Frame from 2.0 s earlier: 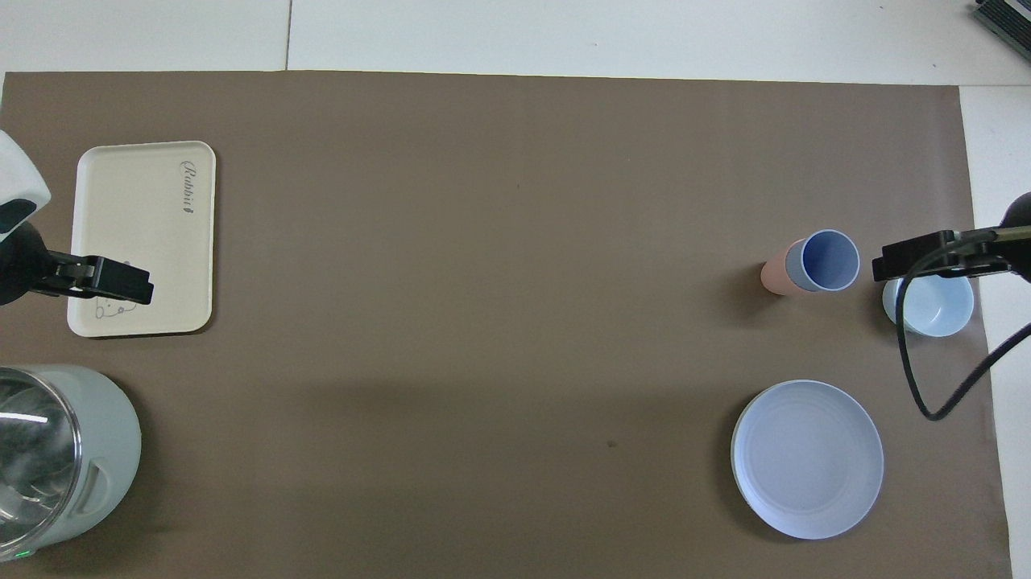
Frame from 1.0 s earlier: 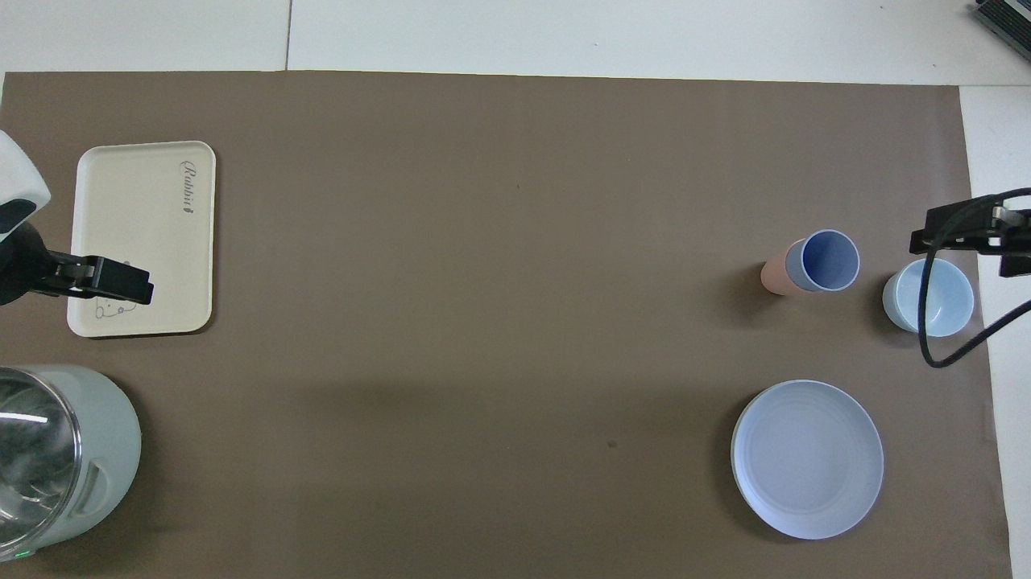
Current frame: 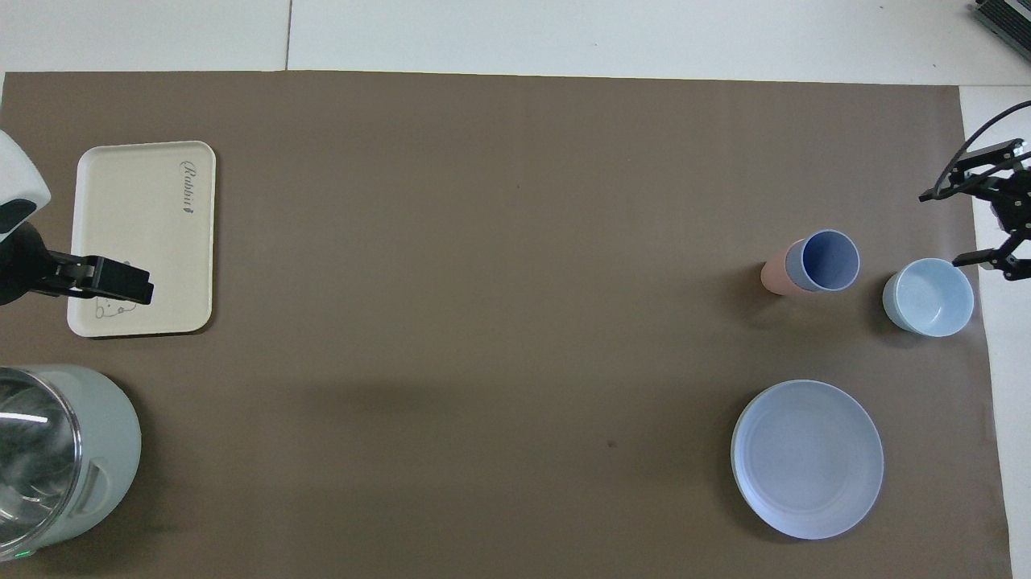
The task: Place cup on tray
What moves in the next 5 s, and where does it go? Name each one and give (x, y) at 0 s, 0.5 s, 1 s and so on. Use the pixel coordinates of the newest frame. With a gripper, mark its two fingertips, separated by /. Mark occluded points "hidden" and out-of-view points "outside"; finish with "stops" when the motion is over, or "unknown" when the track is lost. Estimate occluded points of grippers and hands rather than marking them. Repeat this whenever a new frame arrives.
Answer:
blue cup: (814, 264) (814, 264) (814, 264) (814, 264) (813, 264) (810, 264) (789, 262) (726, 261) (663, 264) (619, 263) (589, 260)
pink cup: (799, 267) (799, 267) (799, 267) (799, 267) (798, 267) (794, 267) (774, 268) (715, 266) (657, 269) (627, 269) hidden
robot's left gripper: (142, 292)/(56, 286) (143, 296)/(56, 289) (155, 269)/(71, 261) (162, 273)/(78, 271) (215, 278)/(128, 281) (277, 246)/(200, 269) (309, 220)/(243, 260) (407, 223)/(347, 267) (509, 231)/(454, 283) (552, 259)/(501, 300) (575, 257)/(529, 284)
robot's right gripper: (957, 258)/(925, 198) (892, 266)/(868, 212) (851, 268)/(830, 218) (820, 285)/(800, 236) (804, 294)/(787, 244) (791, 296)/(777, 249) (775, 294)/(760, 249) (712, 298)/(693, 248) (655, 310)/(636, 256) (614, 307)/(598, 252) (579, 303)/(567, 247)

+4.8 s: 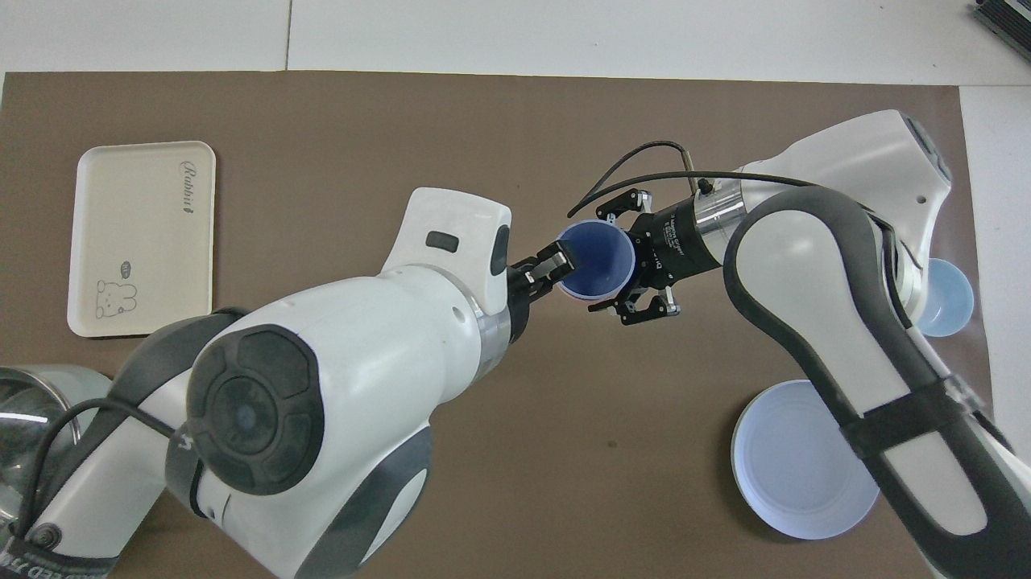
blue cup: (593, 261) (581, 259) (569, 258) (551, 247) (485, 217) (324, 217) (179, 238) (127, 243) stops
pink cup: hidden hidden hidden hidden (591, 241) (668, 227) (755, 236) (790, 254) (794, 259) stops
robot's left gripper: (561, 260)/(513, 291) (572, 264)/(541, 281) (537, 267)/(533, 270) (532, 268)/(527, 270) (453, 237)/(448, 240) (299, 224)/(294, 226) (137, 248)/(133, 249) (90, 247)/(86, 247) (99, 243)/(87, 246) (115, 207)/(51, 212) (217, 234)/(143, 235)
robot's right gripper: (592, 305)/(579, 249) (573, 299)/(564, 242) (572, 298)/(563, 241) (573, 298)/(564, 242) (595, 279)/(590, 223) (666, 261)/(665, 209) (740, 263)/(739, 214) (772, 282)/(771, 235) (777, 285)/(776, 240) (788, 289)/(788, 235) (830, 302)/(825, 247)

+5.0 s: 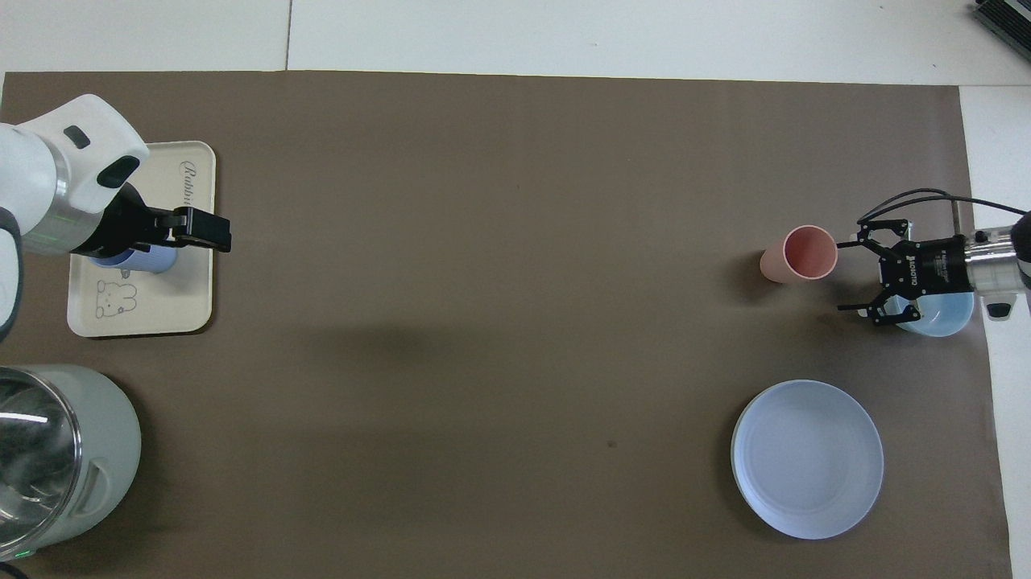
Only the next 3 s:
robot's left gripper: (222, 239)/(147, 241) (221, 288)/(140, 282) (164, 283)/(77, 278) (147, 286)/(61, 281) (146, 283)/(59, 278) (149, 284)/(62, 278) (140, 284)/(54, 279)
robot's right gripper: (836, 304)/(829, 249) (888, 296)/(853, 246) (870, 299)/(809, 264) (858, 285)/(783, 267) (937, 265)/(852, 253) (954, 269)/(864, 262) (948, 263)/(860, 256)

